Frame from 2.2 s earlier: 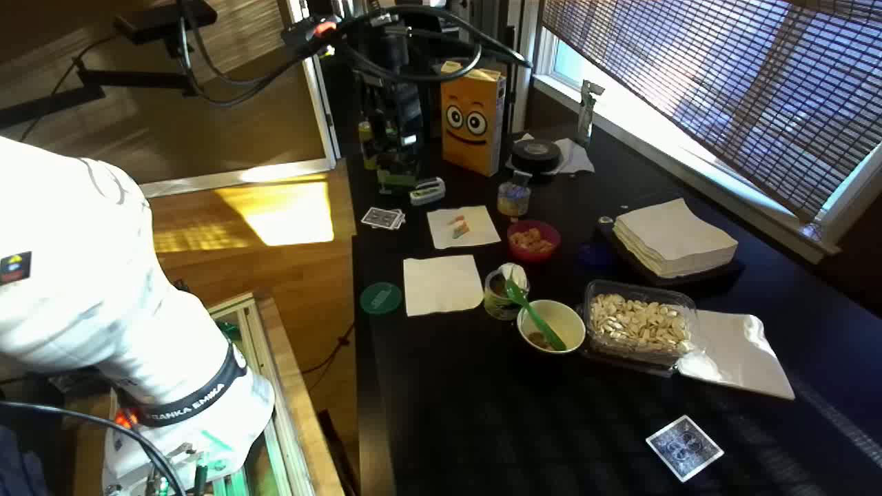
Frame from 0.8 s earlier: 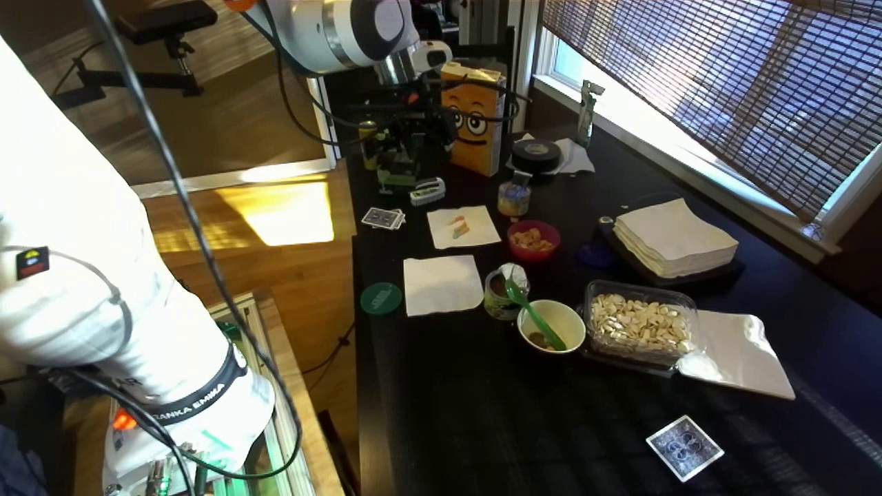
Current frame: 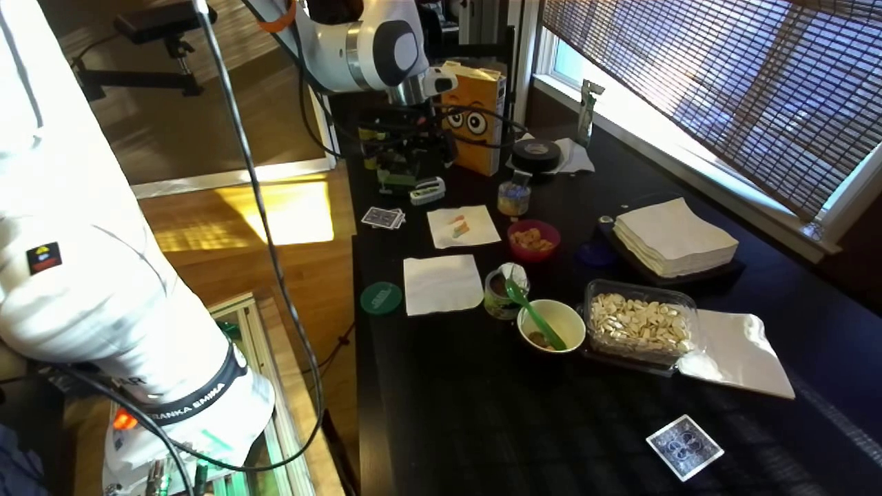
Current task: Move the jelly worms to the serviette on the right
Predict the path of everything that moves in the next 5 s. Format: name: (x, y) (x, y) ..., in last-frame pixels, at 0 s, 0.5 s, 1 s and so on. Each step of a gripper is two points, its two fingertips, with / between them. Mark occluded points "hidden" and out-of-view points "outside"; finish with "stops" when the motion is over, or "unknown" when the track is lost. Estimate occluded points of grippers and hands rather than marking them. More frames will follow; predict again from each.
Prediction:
gripper: (448, 175)/(416, 170) (443, 192)/(415, 185) (453, 206)/(426, 197) (460, 210)/(435, 200) (462, 214)/(437, 204) (466, 214)/(442, 203) (466, 218)/(447, 209) (465, 219)/(450, 212) stops

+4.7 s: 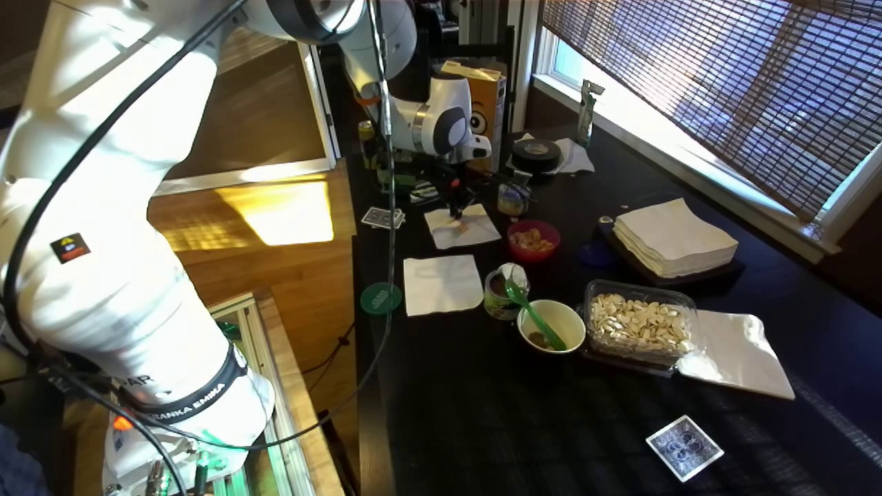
pink and yellow jelly worm: (455, 220) (455, 220) (455, 220) (455, 219) (459, 209) (459, 204) (438, 230) (430, 252) (434, 266) stops
gripper: (460, 217)/(456, 215) (463, 218)/(453, 213) (461, 217)/(455, 214) (459, 217)/(458, 216) (462, 208)/(461, 208) (464, 201)/(463, 201) (443, 228)/(442, 228) (432, 250)/(432, 250) (443, 256)/(440, 253) (452, 231)/(440, 218) (458, 203)/(436, 189)

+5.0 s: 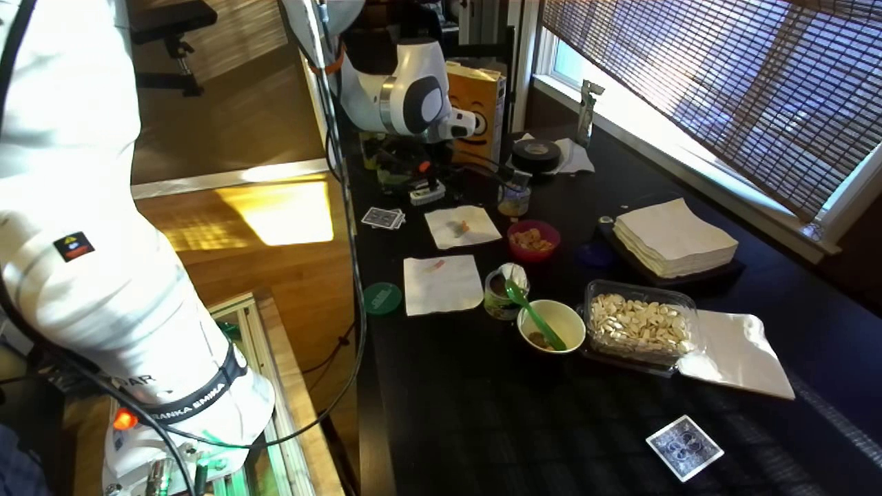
gripper: (458, 203)/(436, 189) (466, 214)/(441, 203) (471, 220)/(445, 210) (475, 229)/(449, 218) (474, 231)/(451, 221) (472, 231)/(454, 223) (472, 230)/(455, 223) (470, 232)/(455, 225) (468, 231)/(457, 226) stops

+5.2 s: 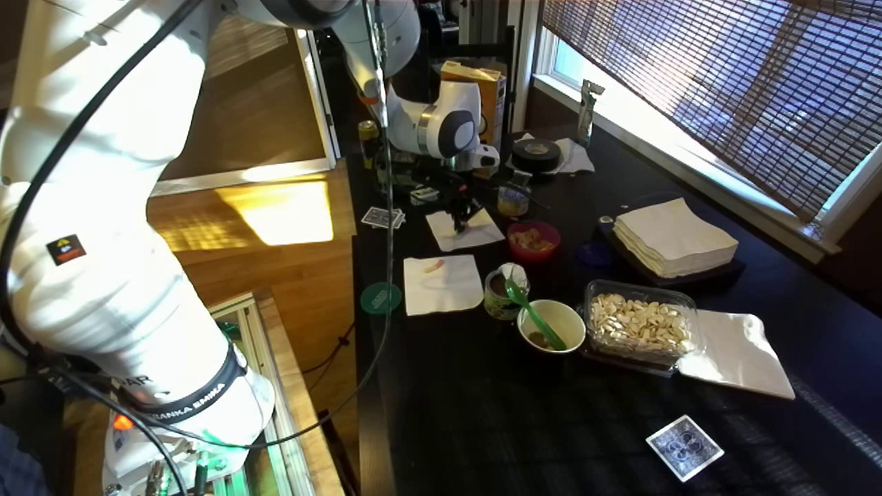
blue and orange jelly worm: (459, 227) (454, 213) (447, 203) (422, 233) (422, 260) (430, 273) (435, 280) stops
gripper: (462, 230)/(461, 230) (462, 214)/(461, 214) (450, 202)/(449, 201) (424, 234)/(423, 233) (424, 261)/(423, 261) (432, 267)/(431, 266) (440, 260)/(431, 247) (457, 220)/(437, 203) (462, 222)/(435, 209) (471, 227)/(442, 216) (474, 229)/(446, 219)

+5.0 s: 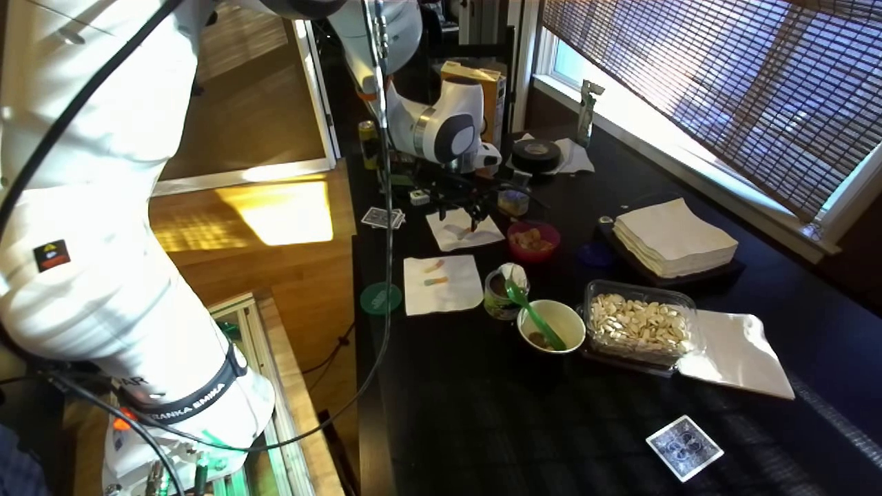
green and orange jelly worm: (463, 233) (463, 233) (463, 233) (464, 233) (464, 234) (464, 234) (464, 231) (462, 226) (461, 222) (445, 234) (431, 250)
gripper: (474, 229)/(446, 219) (476, 232)/(451, 224) (473, 234)/(461, 230) (470, 233)/(464, 231) (468, 232)/(467, 232) (468, 231)/(468, 231) (468, 230)/(468, 229) (471, 221)/(471, 221) (468, 214)/(467, 214) (450, 233)/(450, 233) (433, 252)/(433, 252)

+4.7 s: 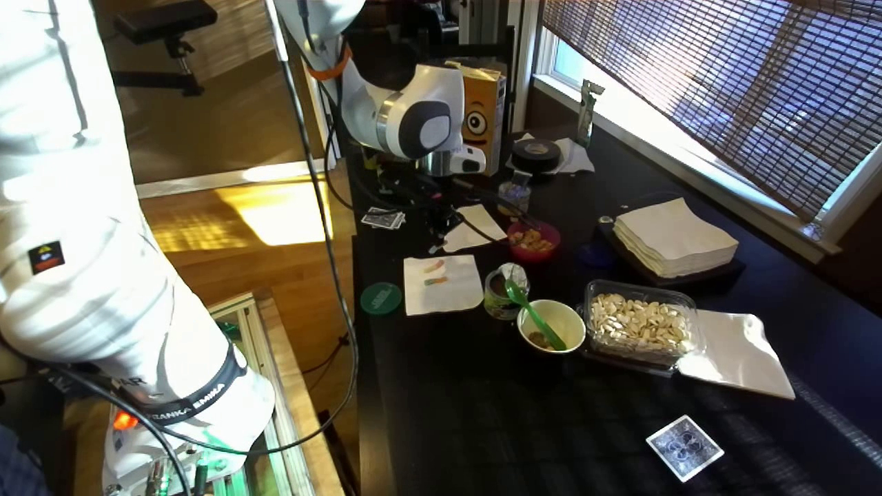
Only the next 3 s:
green and orange jelly worm: (436, 242) (426, 257) (426, 269) stops
gripper: (441, 243)/(440, 243) (430, 257)/(429, 256) (433, 262)/(423, 254) (440, 259)/(419, 242) (440, 251)/(419, 233) (422, 232)/(402, 214) (396, 214)/(379, 197)

